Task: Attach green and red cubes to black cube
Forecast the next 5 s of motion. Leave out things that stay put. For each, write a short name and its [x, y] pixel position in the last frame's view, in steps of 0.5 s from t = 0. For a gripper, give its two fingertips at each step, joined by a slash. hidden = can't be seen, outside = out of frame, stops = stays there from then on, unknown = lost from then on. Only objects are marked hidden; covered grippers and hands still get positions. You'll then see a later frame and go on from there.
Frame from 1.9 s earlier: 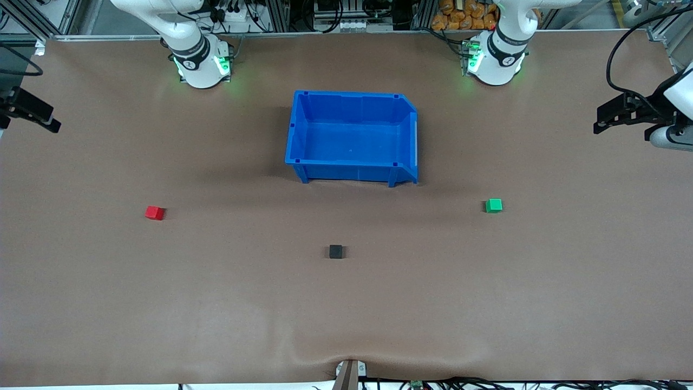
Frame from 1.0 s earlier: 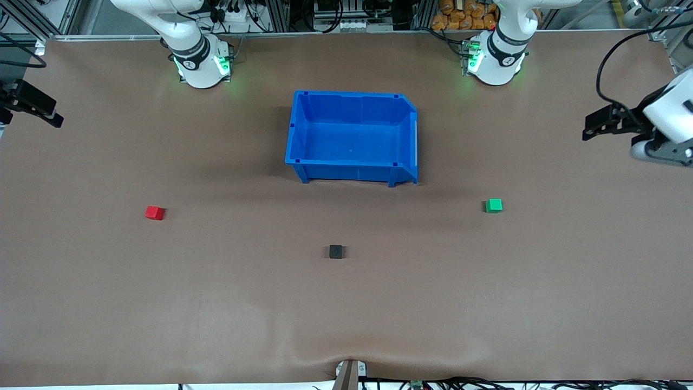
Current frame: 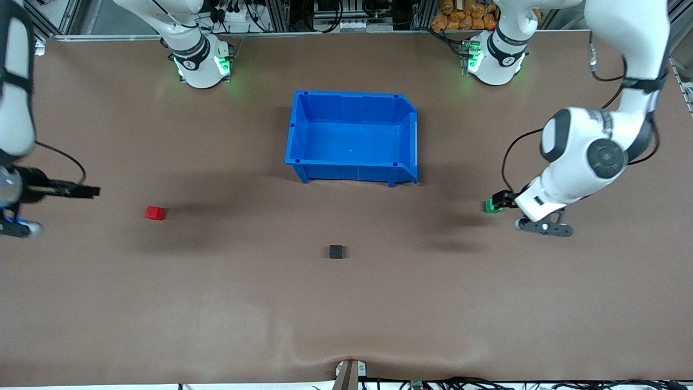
red cube: [155, 213] [155, 213] [155, 213] [155, 213] [161, 215] [176, 221] [225, 244] [282, 259] [312, 254] [323, 251] [325, 251]
green cube: [494, 206] hidden [494, 206] [493, 208] [491, 217] hidden [469, 248] [469, 253] [462, 253] [441, 246] [424, 243]
robot's left gripper: [497, 210]/[529, 215] [483, 218]/[511, 218] [480, 212]/[507, 212] [487, 206]/[498, 205] [481, 220]/[491, 214] [474, 235]/[481, 226] [470, 250]/[473, 238] [464, 265]/[463, 252] [463, 263]/[461, 249] [437, 253]/[436, 240] [415, 248]/[414, 236]
robot's right gripper: [63, 185]/[97, 192] [103, 216]/[132, 223] [130, 220]/[150, 225] [143, 218]/[161, 222] [149, 216]/[160, 218] [158, 219]/[167, 225] [220, 241]/[223, 253] [282, 257]/[281, 270] [311, 248]/[310, 260] [318, 245]/[317, 257] [319, 241]/[317, 265]

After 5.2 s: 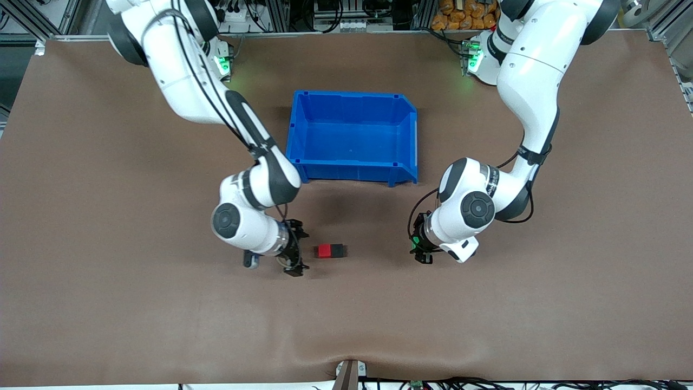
green cube: [418, 243] hidden [405, 241] hidden [409, 239] [403, 239] [387, 239] [360, 237] [351, 241] [348, 244] [344, 247]
robot's left gripper: [414, 250]/[414, 237] [408, 248]/[412, 237] [396, 239]/[406, 232] [400, 235]/[412, 237] [408, 235]/[418, 242] [402, 234]/[410, 244] [388, 235]/[394, 245] [362, 235]/[366, 245] [352, 239]/[357, 249] [349, 241]/[354, 251] [342, 244]/[349, 255]
robot's right gripper: [303, 237]/[304, 266] [222, 236]/[229, 269] [102, 211]/[124, 237] [2, 147]/[47, 146] outside/[28, 115] outside/[2, 106] outside/[28, 91] outside/[27, 93] outside/[40, 105] outside/[49, 112] outside/[43, 113]

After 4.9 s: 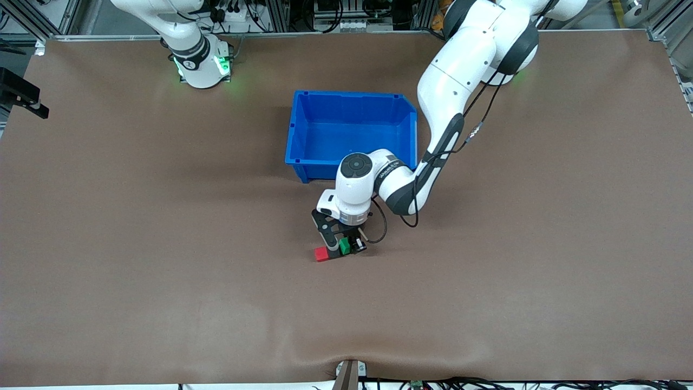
robot's left gripper: [344, 244]/[350, 253] [335, 239]/[351, 260] [344, 240]/[366, 261] [398, 252]/[428, 269] [472, 234]/[507, 242] [531, 187]/[571, 188] [560, 160]/[602, 158] [574, 157]/[619, 156] [585, 141]/[631, 142] [584, 138]/[630, 139] unknown
robot's right gripper: outside/[43, 113] outside/[45, 114] outside/[48, 116] [6, 128]/[54, 122] [13, 125]/[58, 127] stops

